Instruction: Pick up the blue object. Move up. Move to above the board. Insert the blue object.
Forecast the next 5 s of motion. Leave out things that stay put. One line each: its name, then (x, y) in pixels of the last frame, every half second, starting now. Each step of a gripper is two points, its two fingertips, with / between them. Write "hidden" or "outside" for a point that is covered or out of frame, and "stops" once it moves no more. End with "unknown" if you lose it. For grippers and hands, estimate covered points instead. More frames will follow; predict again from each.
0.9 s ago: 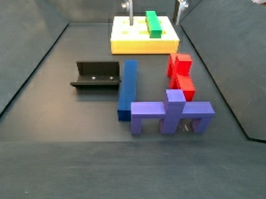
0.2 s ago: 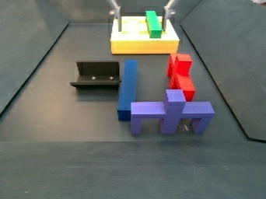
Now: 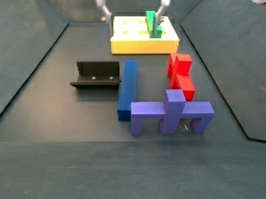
blue rectangular bar: (128, 90) (128, 90) (128, 90) (128, 90) (128, 90) (130, 90) (134, 91) (137, 92) (139, 94) (140, 97) (141, 95)
gripper: (113, 33)/(152, 34) (106, 44)/(143, 45) (110, 64)/(143, 65) (116, 72)/(147, 75) (118, 77)/(149, 80) (121, 81)/(152, 83) (124, 82)/(154, 84) (123, 83)/(154, 84) (131, 84)/(145, 84) (132, 87)/(146, 87) (134, 87)/(148, 87)

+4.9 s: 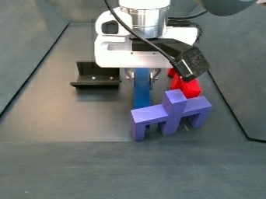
blue rectangular bar: (142, 96) (138, 92) (143, 58) hidden hidden hidden hidden hidden hidden (129, 7) (133, 20)
gripper: (134, 87)/(148, 87) (130, 83)/(145, 83) (132, 50)/(149, 50) outside outside outside outside outside outside (121, 0)/(131, 1) (126, 14)/(136, 14)

